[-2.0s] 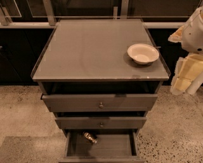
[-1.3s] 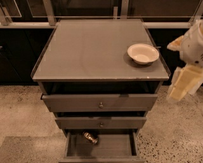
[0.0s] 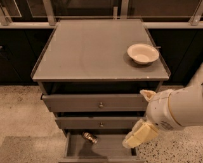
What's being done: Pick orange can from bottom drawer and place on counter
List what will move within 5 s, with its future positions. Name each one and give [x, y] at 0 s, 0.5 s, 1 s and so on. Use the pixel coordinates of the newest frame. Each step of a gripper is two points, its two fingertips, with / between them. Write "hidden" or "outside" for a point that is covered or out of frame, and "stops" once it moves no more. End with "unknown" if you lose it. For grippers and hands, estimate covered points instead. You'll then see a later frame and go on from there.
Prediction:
robot gripper: [141, 92]/[126, 145] [134, 112]/[114, 159] [128, 120]/[106, 160] [127, 121]/[104, 156] [125, 123]/[101, 154] [126, 121]/[101, 146] [125, 123]/[100, 147] [121, 128]/[96, 150] [114, 131]/[90, 150] [108, 132]/[85, 150] [107, 133]/[84, 150]

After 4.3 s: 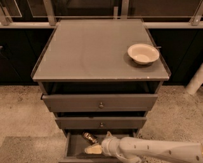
robot gripper: [108, 132]/[85, 151] [107, 132]/[85, 150] [106, 133]/[84, 150] [104, 133]/[83, 149] [102, 133]/[80, 149] [99, 133]/[78, 149] [99, 133]/[78, 149] [97, 134]/[77, 150] [96, 134]/[76, 151] [97, 134]/[77, 151] [98, 134]/[79, 151]

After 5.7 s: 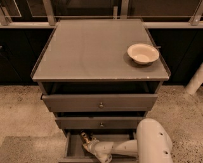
orange can: [86, 138] [86, 138] [87, 138] [88, 139] [95, 139] [101, 141] [105, 143] [106, 141] [108, 138] [109, 131] [110, 124]
robot gripper: [92, 137]/[83, 145] [93, 137]/[84, 144] [94, 137]/[84, 144] [96, 138]/[86, 145] [102, 139]/[94, 146] [109, 141]/[100, 149] [113, 143]/[104, 151] [114, 141]/[105, 150] [117, 139]/[106, 149] [118, 131]/[106, 142] [119, 124]/[107, 136]

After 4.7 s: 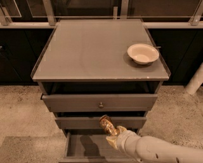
orange can: [109, 127] [110, 123] [113, 112] [116, 98] [116, 92] [114, 87] [110, 70] [104, 56] [94, 52] [88, 51] [88, 53]
robot gripper: [118, 127]/[107, 138] [119, 123]/[108, 135] [123, 111]/[111, 125] [127, 96]/[114, 112] [127, 90]/[114, 107] [125, 84]/[112, 101] [121, 67]/[110, 86] [114, 51]/[105, 71] [103, 46]/[97, 65] [97, 45]/[92, 62] [96, 47]/[92, 64]

